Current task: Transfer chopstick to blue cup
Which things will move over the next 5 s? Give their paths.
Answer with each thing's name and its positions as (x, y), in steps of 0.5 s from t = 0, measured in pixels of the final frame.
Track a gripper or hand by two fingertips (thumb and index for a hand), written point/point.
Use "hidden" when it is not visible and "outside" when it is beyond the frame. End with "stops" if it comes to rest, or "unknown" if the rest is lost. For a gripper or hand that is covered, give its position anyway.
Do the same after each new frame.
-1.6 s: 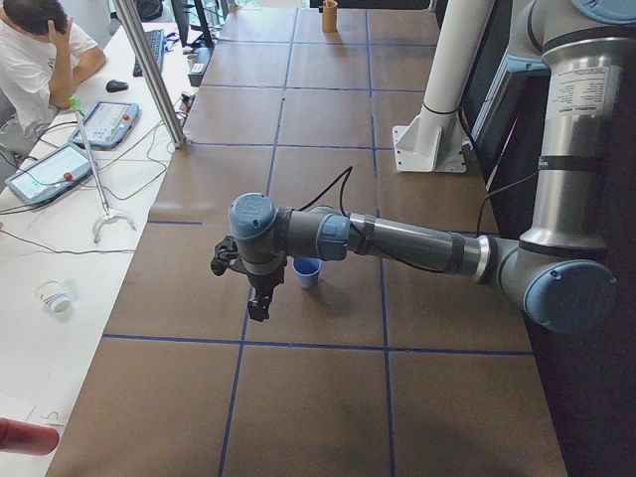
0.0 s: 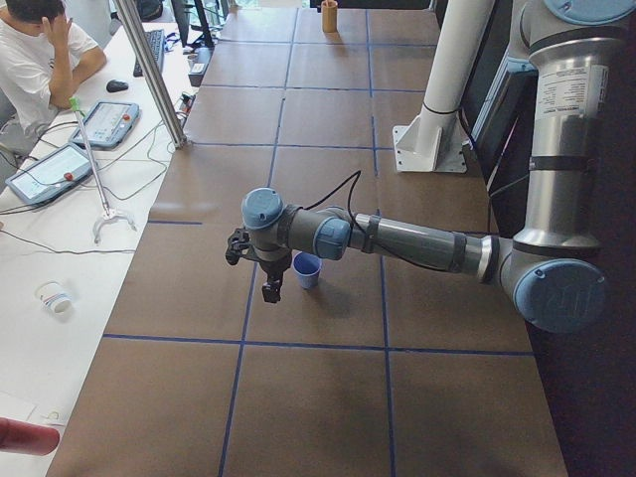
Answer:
blue cup: (307, 271) (307, 271) (307, 271) (306, 269) (305, 246) (309, 189) (312, 134) (315, 136) stops
human hand on the left: (45, 18)/(65, 14) (44, 18)/(64, 14) (42, 18)/(63, 15) (54, 22)/(73, 15) (72, 39)/(85, 27) (67, 73)/(75, 70) (62, 105)/(66, 110) outside outside outside outside
robot's left gripper: (278, 298)/(287, 269) (294, 292)/(300, 264) (303, 292)/(309, 266) (307, 287)/(310, 274) (294, 245)/(294, 244) (305, 163)/(305, 162) (317, 139)/(317, 138) (323, 139)/(323, 138) (327, 140)/(326, 136) (324, 134)/(321, 114) (316, 131)/(312, 110)
robot's right gripper: (320, 14)/(320, 7) (320, 16)/(320, 9) (320, 18)/(319, 10) (320, 18)/(319, 11) (320, 18)/(318, 11) (317, 17)/(316, 10) (316, 17)/(315, 10) (315, 18)/(313, 11) (316, 19)/(313, 12) (322, 9)/(321, 1) outside

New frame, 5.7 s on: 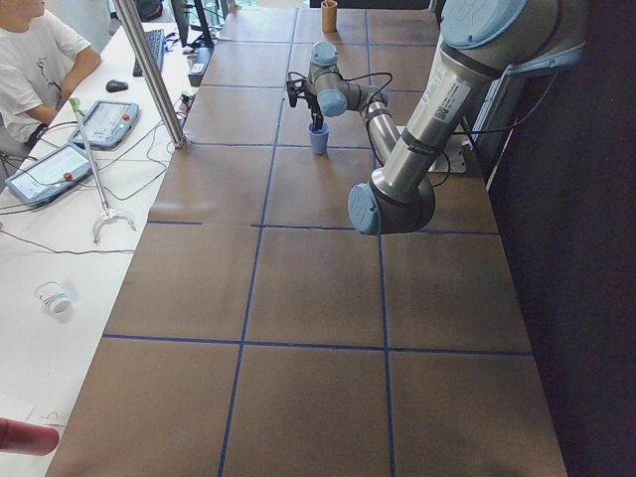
robot's left gripper: (315, 130)/(311, 110) (315, 131)/(311, 110) (315, 131)/(311, 110) (315, 131)/(311, 110) (312, 131)/(308, 110) (311, 131)/(307, 111) (309, 131)/(305, 110) (303, 131)/(299, 110) (288, 133)/(284, 111) (283, 137)/(280, 116) (280, 140)/(277, 118)
robot's right gripper: outside outside outside outside outside outside outside outside (280, 21)/(280, 21) (288, 64)/(288, 65) (300, 83)/(300, 83)

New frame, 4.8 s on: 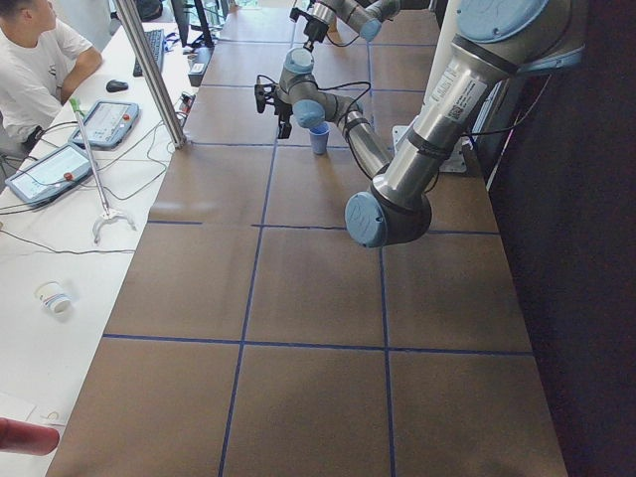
robot's left gripper: (281, 139)/(278, 117) (280, 141)/(277, 119) (278, 143)/(275, 121) (270, 166)/(271, 143) (256, 216)/(265, 192) (241, 272)/(259, 247) (246, 320)/(266, 291) (260, 333)/(278, 301) (264, 337)/(281, 305) stops
robot's right gripper: (297, 77)/(297, 77) (308, 95)/(308, 94) (313, 97)/(313, 93) (306, 70)/(305, 65) (300, 28)/(298, 21) (312, 14)/(307, 6) (321, 12)/(315, 6) (324, 13)/(319, 6) (328, 14)/(323, 7) (331, 15)/(326, 8) (321, 10)/(317, 4)

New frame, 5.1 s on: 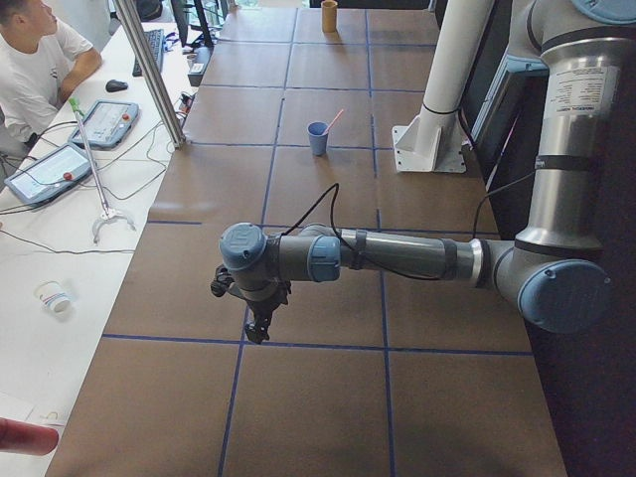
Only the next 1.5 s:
robot's left gripper: (267, 337)/(284, 305) (267, 337)/(283, 305) (268, 344)/(282, 310) (271, 350)/(282, 314)
robot's right gripper: (318, 7)/(313, 1) outside stops

